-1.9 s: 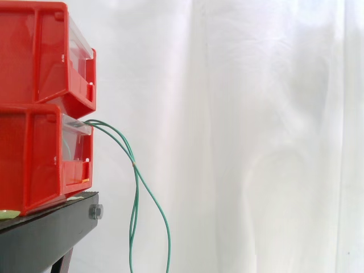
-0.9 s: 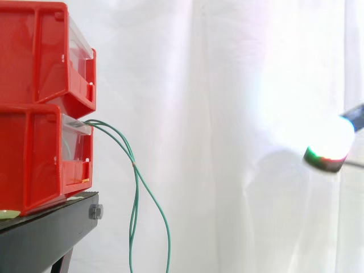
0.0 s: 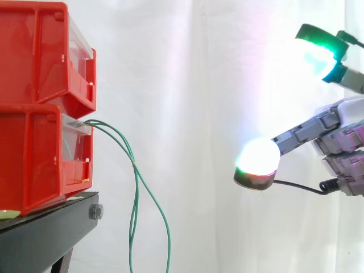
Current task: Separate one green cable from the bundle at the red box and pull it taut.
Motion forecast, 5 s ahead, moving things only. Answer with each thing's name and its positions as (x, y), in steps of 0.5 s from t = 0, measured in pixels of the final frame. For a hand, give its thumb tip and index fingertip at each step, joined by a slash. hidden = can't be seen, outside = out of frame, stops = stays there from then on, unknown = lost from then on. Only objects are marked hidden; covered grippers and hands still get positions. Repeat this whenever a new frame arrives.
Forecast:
green cable with yellow marker: (137, 183) (137, 183) (137, 183) (137, 183) (137, 183) (137, 183) (138, 182) (142, 181) (146, 179) (147, 179) (152, 178)
plain green cable: (144, 183) (144, 183) (144, 183) (144, 183) (144, 183) (144, 182) (145, 182) (148, 181) (152, 179) (153, 179) (158, 179)
plain green cable: (138, 184) (138, 184) (138, 184) (138, 184) (138, 184) (138, 184) (139, 183) (142, 182) (147, 181) (148, 180) (153, 179)
robot hand with glowing fingertips: (301, 57)/(251, 154) (279, 68)/(231, 160) (267, 77)/(221, 166) (210, 96)/(162, 187) (173, 108)/(123, 202) (167, 105)/(115, 205) (163, 99)/(108, 206) (162, 97)/(107, 209) (162, 96)/(109, 213) (162, 91)/(108, 210) (166, 104)/(120, 222)

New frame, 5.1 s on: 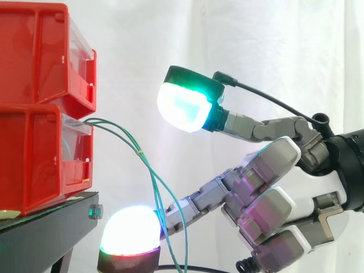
green cable with yellow marker: (153, 178) (153, 178) (157, 177) (160, 177) (163, 176) (167, 172) (171, 170) stops
plain green cable: (159, 179) (159, 178) (162, 178) (165, 177) (168, 175) (173, 172) (176, 170) stops
plain green cable: (154, 179) (154, 178) (157, 177) (161, 177) (163, 176) (167, 173) (171, 171) stops
robot hand with glowing fingertips: (167, 108)/(123, 225) (167, 103)/(125, 211) (167, 98)/(130, 201) (169, 104)/(136, 200) (168, 108)/(137, 189) (166, 103)/(140, 173) (168, 106)/(148, 169) (169, 104)/(149, 171) (169, 113)/(151, 173) (169, 125)/(152, 175) (169, 126)/(153, 175)

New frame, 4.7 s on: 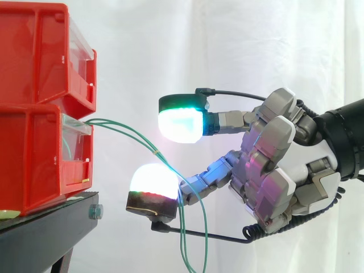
green cable with yellow marker: (173, 171) (174, 171) (175, 171) (182, 167) (184, 167) (184, 167) (184, 167) (184, 167) (184, 166) (187, 154) (194, 155)
plain green cable: (177, 172) (178, 172) (178, 171) (188, 163) (191, 162) (190, 162) (190, 162) (189, 163) (187, 163) (195, 153) (201, 153)
plain green cable: (173, 172) (174, 172) (174, 172) (181, 167) (183, 167) (183, 167) (183, 167) (183, 167) (181, 164) (184, 151) (191, 152)
robot hand with glowing fingertips: (169, 129)/(152, 176) (169, 124)/(153, 174) (169, 118)/(155, 173) (171, 130)/(164, 157) (173, 136)/(167, 155) (173, 131)/(169, 156) (174, 140)/(170, 156) (175, 144)/(171, 157) (175, 147)/(170, 160) (177, 134)/(171, 149) (183, 135)/(178, 150)

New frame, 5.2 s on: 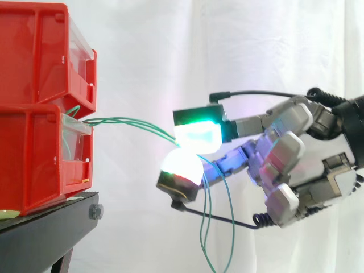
green cable with yellow marker: (197, 160) (214, 154) (220, 142) (221, 141) (221, 140) (221, 138) (220, 131) (220, 126) stops
plain green cable: (201, 158) (216, 149) (230, 146) (164, 171) (115, 188) (105, 189) (108, 190) (110, 190) (112, 190) stops
plain green cable: (194, 157) (210, 150) (216, 138) (217, 137) (217, 136) (216, 133) (216, 125) (216, 120) stops
robot hand with glowing fingertips: (186, 142)/(182, 158) (202, 134)/(198, 151) (204, 117)/(204, 141) (204, 118)/(205, 140) (204, 120)/(205, 139) (203, 118)/(204, 135) (200, 107)/(201, 123) (198, 100)/(199, 116) stops

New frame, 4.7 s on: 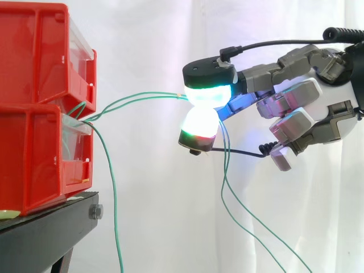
green cable with yellow marker: (221, 125) (223, 126) (225, 126) (227, 126) (228, 127) (229, 127) (227, 127) (227, 127) (228, 127) stops
plain green cable: (217, 119) (219, 120) (221, 120) (223, 121) (224, 122) (224, 122) (222, 121) (223, 121) (223, 121) stops
robot hand with glowing fingertips: (198, 98)/(201, 115) (202, 101)/(202, 116) (206, 103)/(204, 116) (209, 105)/(205, 117) (208, 105)/(206, 117) (206, 104)/(207, 118) (200, 94)/(206, 119) (197, 67)/(205, 119) (199, 87)/(207, 119) (200, 99)/(209, 118) (201, 99)/(209, 118)

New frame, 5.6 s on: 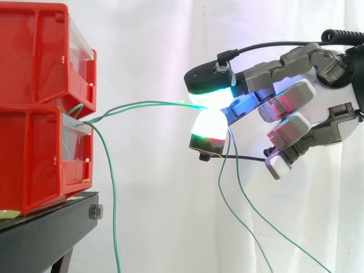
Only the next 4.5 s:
green cable with yellow marker: (230, 129) (229, 129) (227, 131) (210, 127) (214, 126) (218, 125) (222, 125) (224, 128) (227, 134) (228, 139)
plain green cable: (225, 123) (225, 124) (224, 126) (148, 168) (143, 171) (138, 173) (133, 176) stops
robot hand with glowing fingertips: (202, 101)/(210, 119) (203, 102)/(210, 120) (204, 106)/(208, 123) (212, 125)/(195, 135) (207, 116)/(198, 129) (202, 108)/(201, 123) (198, 99)/(204, 117) (198, 100)/(205, 119) (200, 111)/(209, 129) (202, 123)/(212, 141)

